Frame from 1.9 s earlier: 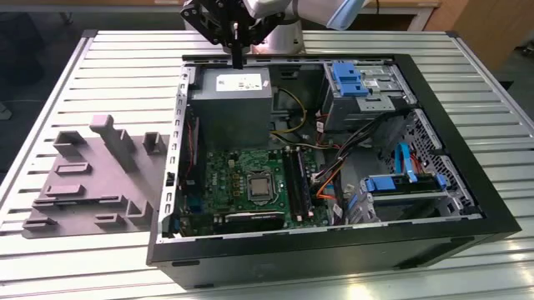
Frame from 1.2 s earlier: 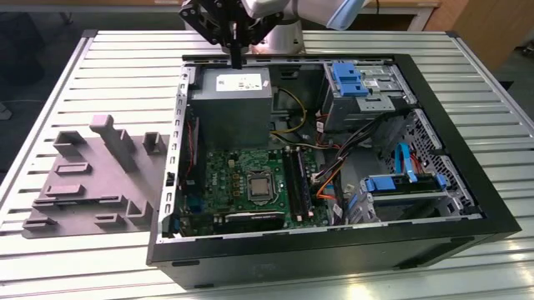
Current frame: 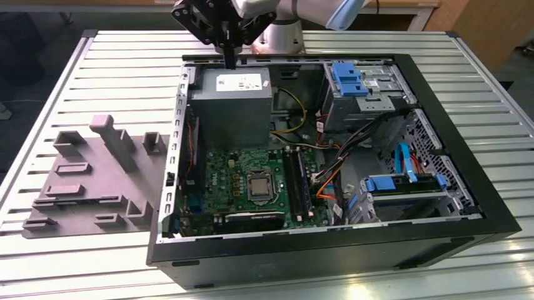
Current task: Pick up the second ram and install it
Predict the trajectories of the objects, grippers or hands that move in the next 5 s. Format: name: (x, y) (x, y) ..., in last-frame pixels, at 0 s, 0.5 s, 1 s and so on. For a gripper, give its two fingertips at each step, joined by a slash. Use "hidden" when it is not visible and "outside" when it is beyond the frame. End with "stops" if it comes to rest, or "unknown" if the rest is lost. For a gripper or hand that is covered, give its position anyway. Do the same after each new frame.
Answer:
gripper: (232, 66)/(231, 66) (230, 66)/(229, 66) (228, 66)/(227, 66) (225, 66)/(225, 66) (224, 66)/(223, 66) (223, 66)/(223, 66) stops

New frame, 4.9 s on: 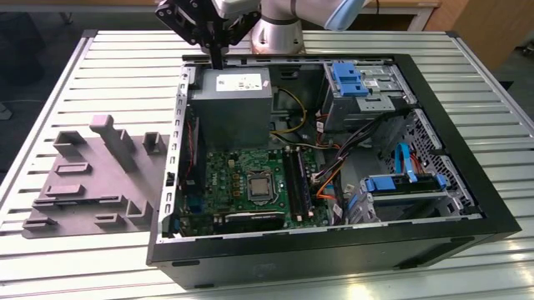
gripper: (219, 66)/(219, 66) (218, 66)/(218, 66) (217, 66)/(217, 66) (216, 66)/(215, 66) (215, 66)/(214, 66) (214, 66)/(213, 66) (212, 66)/(212, 66) (211, 66)/(211, 66) stops

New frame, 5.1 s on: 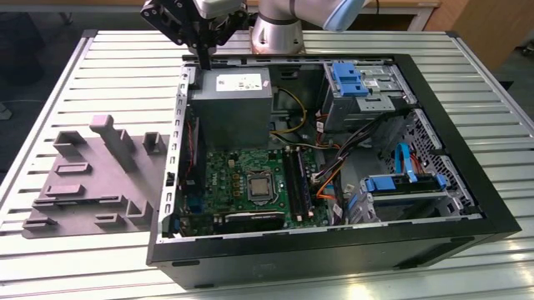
gripper: (208, 66)/(207, 66) (207, 66)/(206, 66) (205, 66)/(205, 66) (204, 66)/(204, 66) (203, 67)/(203, 67) (202, 67)/(201, 67) (201, 67)/(200, 67) (199, 67)/(199, 67) (198, 67)/(198, 67) stops

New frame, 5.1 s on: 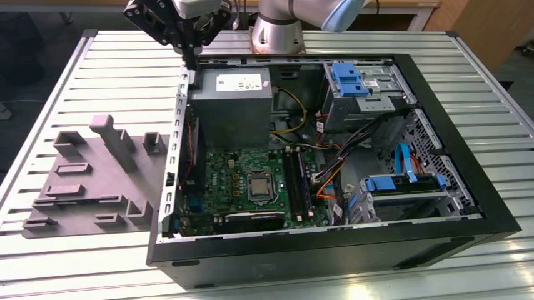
gripper: (194, 67)/(194, 67) (192, 67)/(192, 67) (191, 67)/(190, 67) (189, 67)/(188, 67) (187, 67)/(186, 67) (185, 67)/(184, 67) (183, 67)/(182, 67) (181, 67)/(180, 67) (179, 67)/(179, 67) stops

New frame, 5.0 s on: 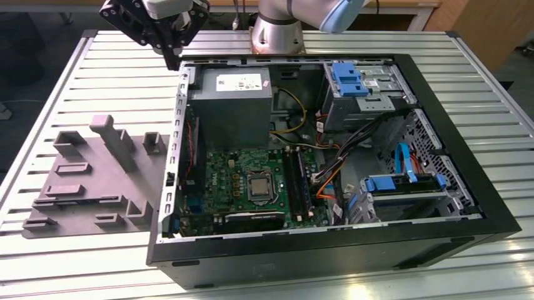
gripper: (176, 67)/(176, 67) (174, 67)/(174, 67) (173, 67)/(172, 67) (171, 67)/(170, 67) (169, 67)/(169, 67) (167, 67)/(167, 67) (165, 67)/(165, 67) (163, 67)/(163, 67) (161, 67)/(161, 67) stops

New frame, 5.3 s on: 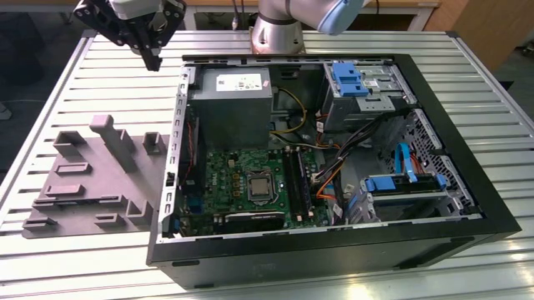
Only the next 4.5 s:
gripper: (156, 67)/(156, 67) (154, 68)/(153, 68) (150, 68)/(150, 68) (147, 69)/(147, 69) (144, 69)/(143, 69) (140, 69)/(140, 69) (137, 70)/(137, 70) (134, 70)/(134, 70) (131, 70)/(130, 70) (128, 70)/(127, 70)

